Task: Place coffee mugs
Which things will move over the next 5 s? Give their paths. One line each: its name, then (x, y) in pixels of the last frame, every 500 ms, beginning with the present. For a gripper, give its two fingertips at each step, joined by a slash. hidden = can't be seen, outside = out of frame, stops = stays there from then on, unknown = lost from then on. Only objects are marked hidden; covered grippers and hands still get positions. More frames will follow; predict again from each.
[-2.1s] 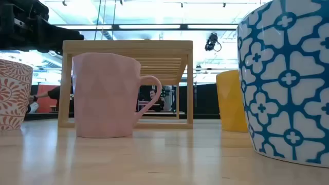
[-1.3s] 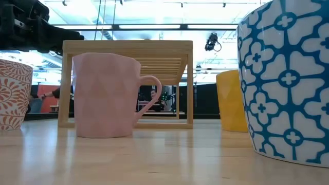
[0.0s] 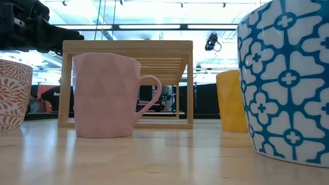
white mug with red leaf pattern: (9, 95) (9, 95) (9, 95) (9, 95) (9, 95) (9, 95) (9, 95) (9, 95) (9, 92) (7, 87) (6, 81)
robot's left gripper: (83, 39)/(79, 36) (85, 40)/(82, 36) (85, 23)/(78, 12) (74, 22)/(66, 9) (26, 30)/(12, 12) outside outside outside outside outside outside

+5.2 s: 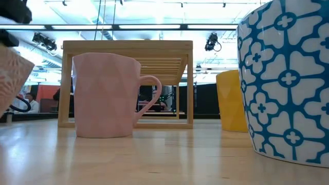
white mug with red leaf pattern: (5, 79) hidden hidden hidden (133, 5) (153, 25) (158, 52) hidden hidden hidden hidden
robot's left gripper: outside outside outside outside outside (140, 27)/(140, 25) (148, 51)/(149, 50) (150, 55)/(151, 54) stops

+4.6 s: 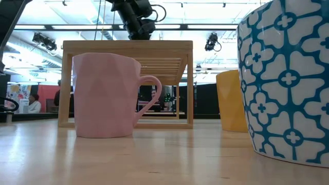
robot's left gripper: (148, 56)/(149, 55) (148, 56)/(149, 55) (146, 57)/(150, 54) (146, 56)/(150, 54) (143, 44)/(147, 41) (127, 20)/(128, 12) (117, 18)/(116, 9) (120, 16)/(119, 6) stops
robot's right gripper: (261, 38)/(259, 40) (261, 38)/(259, 40) (261, 38)/(259, 40) (261, 38)/(259, 40) (261, 38)/(259, 40) (262, 22)/(259, 25) outside outside (222, 22)/(222, 29) (220, 54)/(218, 60) (226, 80)/(222, 84)

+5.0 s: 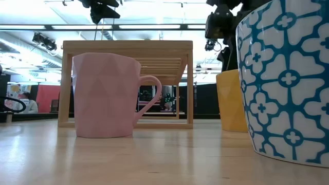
yellow faceted mug: (238, 101) (240, 100) (241, 95) (244, 69) (233, 35) (206, 24) (179, 28) (173, 30) (167, 33) (167, 37) (169, 38)
robot's left gripper: (120, 16)/(118, 6) (120, 16)/(118, 6) (120, 16)/(118, 6) (120, 16)/(118, 6) (120, 16)/(118, 6) (120, 16)/(118, 6) (122, 13)/(119, 2) (129, 8)/outside (132, 15)/(131, 5) (152, 8)/outside (143, 34)/(144, 31)
robot's right gripper: (226, 80)/(222, 84) (234, 95)/(231, 97) (232, 95)/(231, 95) (236, 67)/(235, 68) (238, 33)/(238, 33) (199, 29)/(200, 30) (188, 33)/(189, 34) (176, 30)/(177, 31) (174, 39)/(175, 39) (174, 42)/(175, 43) (176, 43)/(177, 44)

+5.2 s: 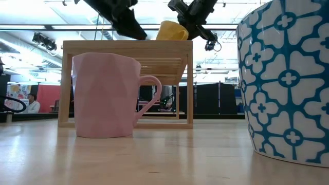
yellow faceted mug: (171, 39) (173, 40) (172, 41) (171, 42) (169, 44) (167, 43) (163, 41) stops
robot's left gripper: (145, 41)/(146, 38) (152, 53)/(154, 51) (152, 53)/(154, 51) (150, 55)/(152, 53) (149, 54)/(152, 52) (149, 54)/(152, 52) (147, 53)/(151, 52) (143, 47)/(148, 46) (137, 50)/(139, 48) (142, 42)/(145, 39) (145, 37)/(149, 35)
robot's right gripper: (178, 44)/(178, 45) (179, 45)/(180, 46) (178, 44)/(179, 45) (175, 42)/(179, 45) (173, 41)/(178, 45) (171, 38)/(175, 43) (169, 32)/(173, 38) (170, 35)/(174, 41) (174, 34)/(177, 39) (187, 37)/(191, 40) (183, 37)/(187, 40)

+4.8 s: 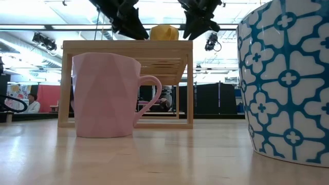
robot's left gripper: (144, 40)/(148, 37) (143, 37)/(149, 36) (141, 40)/(147, 39) (141, 38)/(146, 37) (144, 33)/(149, 31) (143, 33)/(148, 32) (140, 33)/(146, 33) (138, 19)/(143, 15) (141, 20)/(146, 13) (144, 37)/(151, 33) (145, 39)/(150, 38)
robot's right gripper: (185, 38)/(189, 41) (181, 34)/(185, 37) (180, 32)/(183, 35) (186, 38)/(189, 41) (180, 38)/(184, 41) (179, 36)/(182, 40) (175, 31)/(179, 36) (185, 29)/(188, 33) (202, 26)/(204, 29) stops

